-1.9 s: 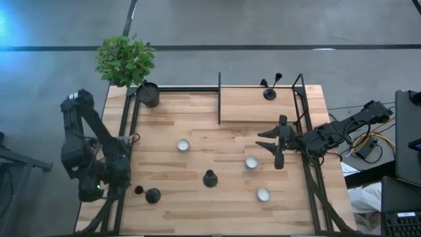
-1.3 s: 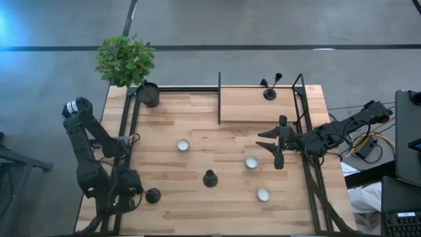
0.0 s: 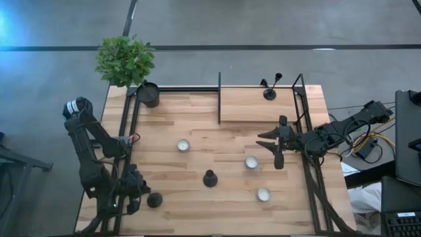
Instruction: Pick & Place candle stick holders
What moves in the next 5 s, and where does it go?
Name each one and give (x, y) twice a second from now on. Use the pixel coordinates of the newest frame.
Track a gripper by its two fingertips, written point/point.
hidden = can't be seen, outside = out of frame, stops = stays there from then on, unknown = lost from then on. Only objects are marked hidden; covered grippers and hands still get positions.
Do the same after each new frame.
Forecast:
black candlestick holder: (149, 196) (157, 187) (172, 157) (195, 122) (214, 116) (230, 111) (239, 110) (239, 111) (237, 111) (234, 112) (237, 109)
robot's left gripper: (151, 191)/(151, 192) (155, 186)/(156, 187) (165, 151)/(166, 152) (194, 111)/(194, 112) (214, 111)/(214, 112) (231, 106)/(231, 107) (241, 103)/(240, 104) (239, 104)/(239, 105) stops
robot's right gripper: (256, 141)/(257, 137) (256, 141)/(257, 137) (257, 141)/(257, 137) (258, 132)/(259, 130) (259, 126)/(261, 123) (259, 122)/(262, 117) (253, 120)/(258, 113) (240, 115)/(246, 108) (234, 111)/(238, 106) (232, 108)/(233, 108) (234, 107)/(234, 107)

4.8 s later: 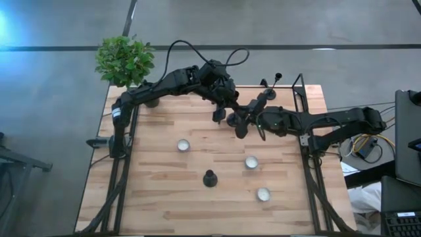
black candlestick holder: (233, 111) (244, 106) (255, 100) (261, 99) (259, 93) stops
robot's left gripper: (237, 106)/(237, 107) (237, 100)/(237, 106) (223, 93)/(222, 101) (201, 88)/(203, 96) (196, 97)/(198, 104) stops
robot's right gripper: (233, 107)/(233, 107) (237, 104)/(237, 104) (255, 97)/(255, 97) (260, 96)/(260, 96) (259, 89)/(259, 89) (258, 88)/(258, 88) (256, 88)/(256, 88) (258, 89)/(258, 89) (260, 90)/(260, 90) stops

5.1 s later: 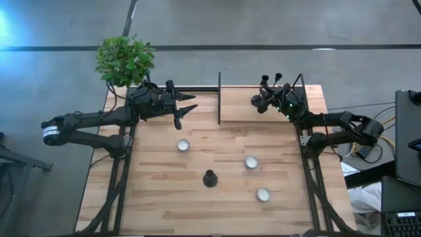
robot's right gripper: (259, 89)/(263, 86) (259, 91)/(265, 87) (269, 96)/(276, 91) (273, 104)/(276, 99) (273, 106)/(273, 101) (251, 123)/(250, 118) (249, 145)/(249, 144) (235, 167)/(235, 165) (224, 175)/(225, 169) (214, 178)/(215, 171) (207, 180)/(207, 173)

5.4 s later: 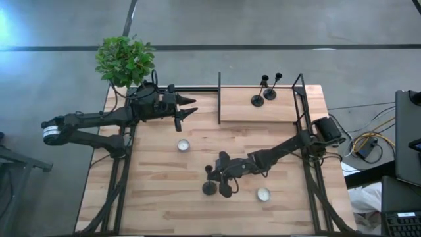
black candlestick holder: (209, 181) (221, 169) (233, 151) (237, 139) (232, 138) (227, 138) (223, 137) (219, 135) (216, 133) stops
robot's left gripper: (196, 101)/(198, 108) (196, 101)/(198, 108) (202, 105)/(203, 112) (216, 113)/(215, 120) (219, 107)/(217, 115) (222, 112)/(218, 125) (217, 115)/(213, 127) (213, 116)/(209, 129) stops
robot's right gripper: (207, 178)/(207, 178) (216, 169)/(216, 169) (232, 147)/(232, 147) (237, 136)/(237, 136) (233, 136)/(233, 136) (230, 133)/(230, 133) (218, 133)/(218, 133) (214, 127)/(214, 127) stops

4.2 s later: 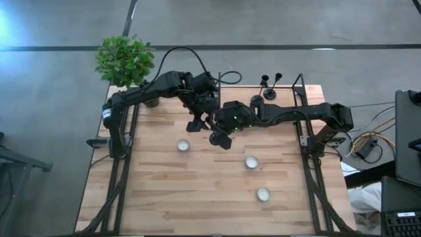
black candlestick holder: (214, 132) (214, 131) (214, 131) (214, 131) (214, 130) (214, 130) (213, 130) (213, 128) (216, 121) (223, 114) (225, 113)
robot's left gripper: (212, 116)/(208, 129) (211, 115)/(208, 127) (213, 117)/(210, 127) (213, 117)/(210, 127) (213, 118)/(211, 125) (213, 118)/(211, 125) (212, 119)/(211, 125) (212, 118)/(210, 124) (215, 112)/(213, 118) (222, 105)/(220, 112) (223, 103)/(222, 110)
robot's right gripper: (211, 128)/(211, 128) (211, 128)/(211, 128) (211, 128)/(211, 128) (211, 128)/(211, 128) (211, 128)/(211, 128) (211, 128)/(211, 128) (213, 130)/(213, 128) (228, 130)/(230, 123) (247, 122)/(248, 120) (255, 126)/(255, 126) (254, 129)/(254, 129)

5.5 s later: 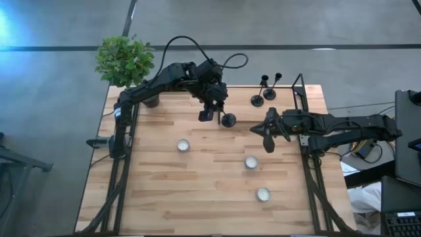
black candlestick holder: (224, 113) (226, 123) (226, 124) (225, 125) (224, 125) (225, 124) (238, 116) (243, 114) (246, 113) (241, 112) (236, 113)
robot's left gripper: (223, 104)/(221, 111) (224, 111)/(222, 117) (224, 112)/(222, 119) (223, 113)/(221, 119) (222, 113)/(220, 120) (222, 112)/(221, 119) (222, 93)/(222, 104) (207, 74)/(209, 86) (185, 80)/(191, 90) (167, 87)/(175, 96) (169, 97)/(176, 106)
robot's right gripper: (250, 130)/(250, 130) (247, 131)/(248, 130) (234, 131)/(235, 125) (222, 123)/(224, 117) (218, 122)/(219, 119) (221, 118)/(221, 118) (237, 106)/(237, 106) (244, 106)/(244, 106) (245, 108)/(245, 108) (246, 104)/(247, 104) (237, 104)/(237, 104)

